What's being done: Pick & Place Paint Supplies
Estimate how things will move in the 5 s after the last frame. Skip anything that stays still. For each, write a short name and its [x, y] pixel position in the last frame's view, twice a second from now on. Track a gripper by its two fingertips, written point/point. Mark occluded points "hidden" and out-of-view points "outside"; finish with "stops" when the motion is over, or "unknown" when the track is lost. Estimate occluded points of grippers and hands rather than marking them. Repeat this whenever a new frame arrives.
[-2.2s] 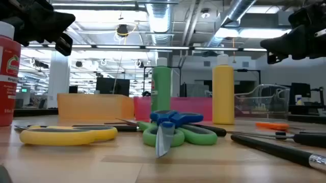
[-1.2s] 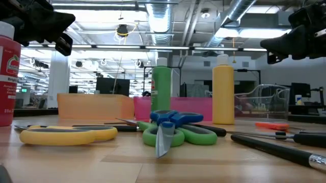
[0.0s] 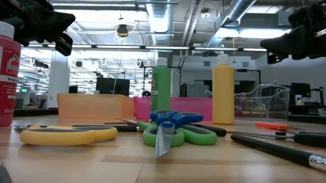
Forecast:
robot's right gripper: [260, 47]/[260, 47] [260, 43]/[260, 43] [259, 31]/[259, 31] [246, 38]/[244, 45] [219, 36]/[220, 40] [203, 55]/[203, 55] [205, 62]/[205, 62] [204, 51]/[204, 51] [223, 27]/[220, 32] [226, 49]/[224, 54] [219, 56]/[217, 61]

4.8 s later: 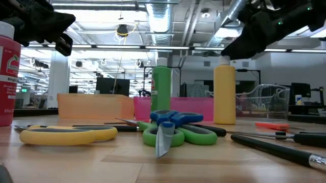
yellow paint bottle: [225, 91] [225, 91] [225, 91] [224, 71] [223, 51] [228, 51] [231, 83] [229, 98] [231, 98] stops
robot's right gripper: [220, 54]/[219, 60] [216, 63]/[215, 68] [215, 65]/[215, 67] [213, 60]/[213, 62] [216, 30]/[218, 34] [226, 37]/[230, 39] [223, 71]/[227, 72] [220, 83]/[224, 83] [227, 81]/[231, 81] [225, 82]/[229, 83] [224, 83]/[228, 84]

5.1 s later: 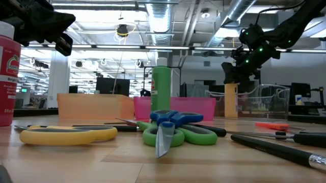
robot's right gripper: [224, 83]/[229, 84] [221, 82]/[231, 83] [223, 61]/[232, 63] [250, 44]/[257, 49] [288, 38]/[296, 48] outside outside outside outside outside outside

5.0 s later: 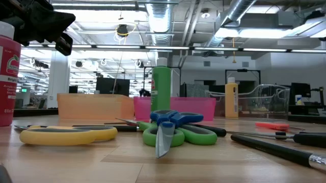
white paint bottle: hidden hidden hidden hidden hidden hidden hidden hidden [295, 49] [248, 54] [242, 65]
robot's right gripper: outside outside outside outside outside outside outside outside [294, 18]/[294, 24] [250, 30]/[252, 34] [240, 58]/[242, 59]

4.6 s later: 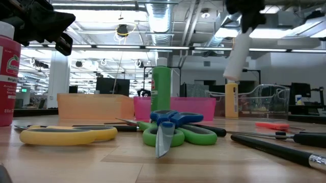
white paint bottle: [238, 55] [243, 68] [247, 81] [250, 90] [253, 94] [253, 96] stops
robot's right gripper: [244, 35]/[246, 38] [241, 60]/[244, 61] [249, 66]/[252, 66] [251, 71]/[254, 71] [251, 77]/[254, 77] [249, 77]/[253, 77] [250, 81]/[254, 82] [246, 79]/[252, 80] [248, 64]/[254, 66] [248, 31]/[252, 35] outside/[285, 10]

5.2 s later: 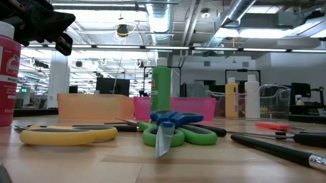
blue paint bottle: hidden hidden hidden hidden hidden hidden hidden hidden [299, 35] [251, 58] [263, 71]
robot's right gripper: outside outside outside outside outside outside outside outside [292, 0]/[292, 7] [254, 38]/[257, 41] [261, 51]/[266, 52]

